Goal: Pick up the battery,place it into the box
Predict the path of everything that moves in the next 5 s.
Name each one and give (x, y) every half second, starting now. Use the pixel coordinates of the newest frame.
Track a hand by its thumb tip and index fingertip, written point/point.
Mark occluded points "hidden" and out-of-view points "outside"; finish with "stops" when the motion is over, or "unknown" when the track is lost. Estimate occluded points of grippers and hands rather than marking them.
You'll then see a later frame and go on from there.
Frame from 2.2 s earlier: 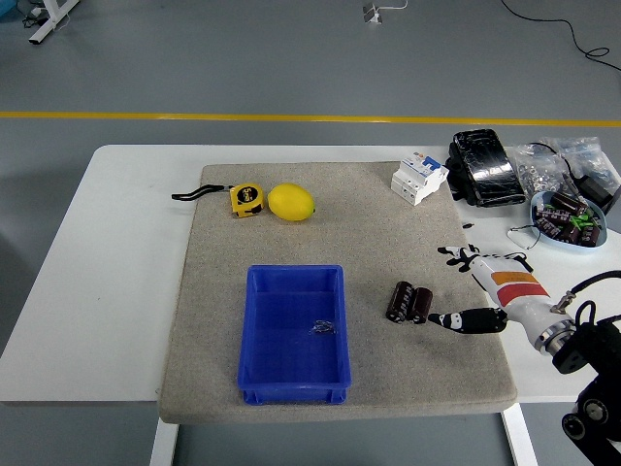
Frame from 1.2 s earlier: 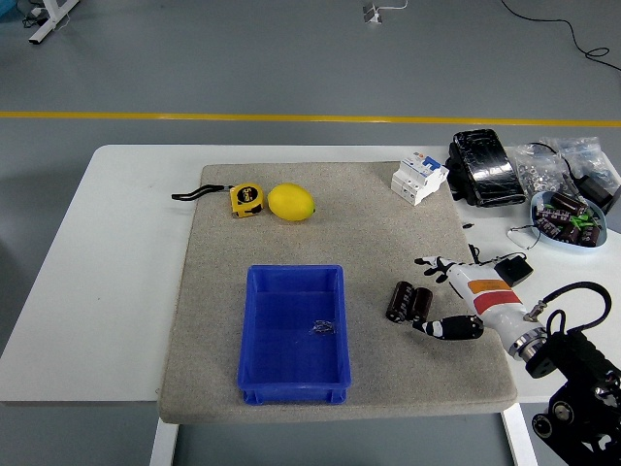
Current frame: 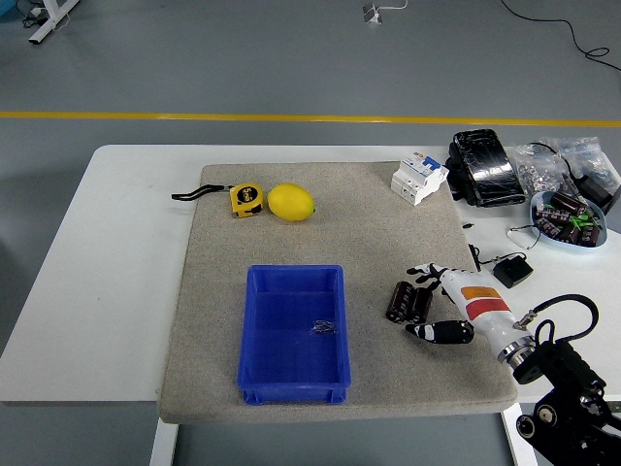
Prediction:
dark cylindrical battery: (420, 305) (420, 306) (417, 307) (416, 298) (379, 288) (309, 316) (294, 362) (307, 373) stops
white five-fingered robot hand: (406, 327)/(407, 272) (407, 326)/(407, 275) (407, 321)/(408, 282) (405, 313)/(406, 276) (368, 306)/(366, 266) (300, 331)/(287, 283) (285, 342)/(264, 278) (320, 304)/(308, 231) (371, 295)/(370, 229) (388, 311)/(388, 248) (388, 324)/(388, 263)

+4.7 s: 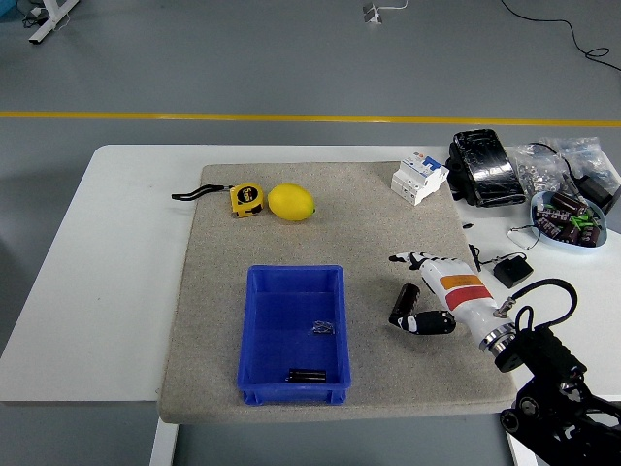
dark cylindrical battery: (404, 304) (405, 304) (405, 305) (405, 302) (400, 286) (332, 278) (306, 291) (282, 320) (288, 323) (295, 321) (286, 322)
white five-fingered robot hand: (390, 319)/(389, 258) (387, 327)/(387, 267) (386, 323)/(387, 275) (385, 316)/(387, 279) (380, 300)/(383, 268) (315, 298)/(313, 260) (291, 314)/(275, 250) (298, 300)/(289, 214) (330, 250)/(344, 158) (473, 205)/(454, 146) (552, 168)/(532, 167)

